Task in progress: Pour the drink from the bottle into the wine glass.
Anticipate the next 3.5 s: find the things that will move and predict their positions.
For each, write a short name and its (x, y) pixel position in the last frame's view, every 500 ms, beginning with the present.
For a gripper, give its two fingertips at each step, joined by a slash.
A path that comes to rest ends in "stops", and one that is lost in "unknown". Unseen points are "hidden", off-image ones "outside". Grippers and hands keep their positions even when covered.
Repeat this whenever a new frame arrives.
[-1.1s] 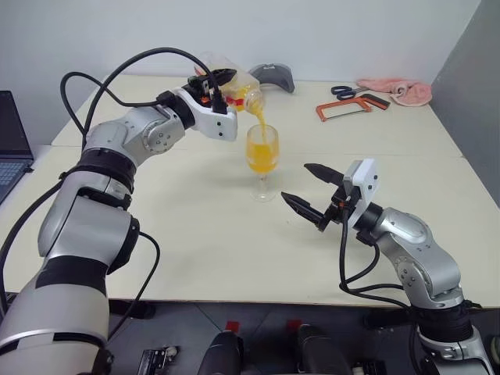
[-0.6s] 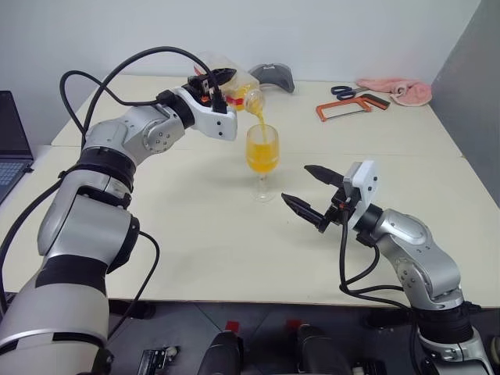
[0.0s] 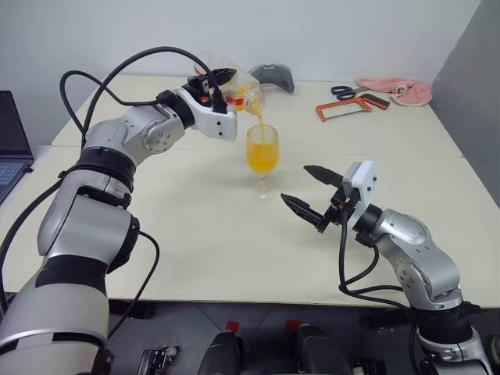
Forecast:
clear plastic juice bottle: (229, 80) (227, 85) (199, 103) (170, 129) (151, 154) (148, 158) stops
left gripper: (237, 70)/(222, 93) (231, 71)/(215, 93) (206, 99)/(183, 106) (181, 131)/(153, 129) (162, 154)/(134, 154) (166, 165)/(127, 161) (167, 177)/(130, 174) (169, 195)/(131, 191)
right gripper: (280, 194)/(303, 166) (280, 192)/(303, 165) (273, 197)/(295, 166) (256, 203)/(276, 170) (235, 208)/(254, 172) (236, 213)/(254, 178) (258, 215)/(278, 187) (285, 209)/(312, 192)

